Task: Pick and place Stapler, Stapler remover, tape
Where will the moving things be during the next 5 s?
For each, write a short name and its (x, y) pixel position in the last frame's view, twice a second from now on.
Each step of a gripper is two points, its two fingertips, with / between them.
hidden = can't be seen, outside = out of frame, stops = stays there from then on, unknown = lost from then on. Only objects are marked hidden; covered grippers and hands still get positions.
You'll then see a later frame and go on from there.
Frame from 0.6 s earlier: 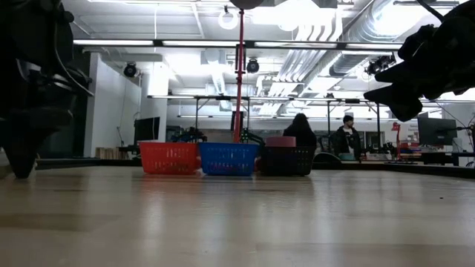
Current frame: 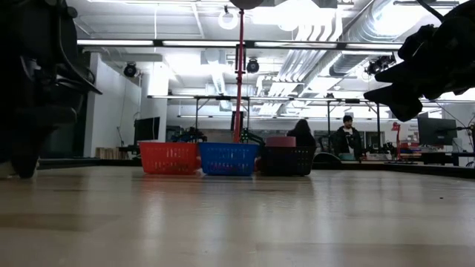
small white stapler: (9, 168) (84, 142) (145, 121) hidden hidden hidden hidden hidden hidden hidden hidden
robot's left gripper: (20, 170)/(31, 173) (100, 128)/(107, 127) (157, 124)/(162, 123) (174, 139)/(179, 139) (169, 149)/(178, 150) (167, 147)/(183, 149) (198, 104)/(208, 103) (184, 96)/(182, 89) (143, 80)/(129, 73) (134, 82)/(121, 80) (130, 74)/(115, 78)

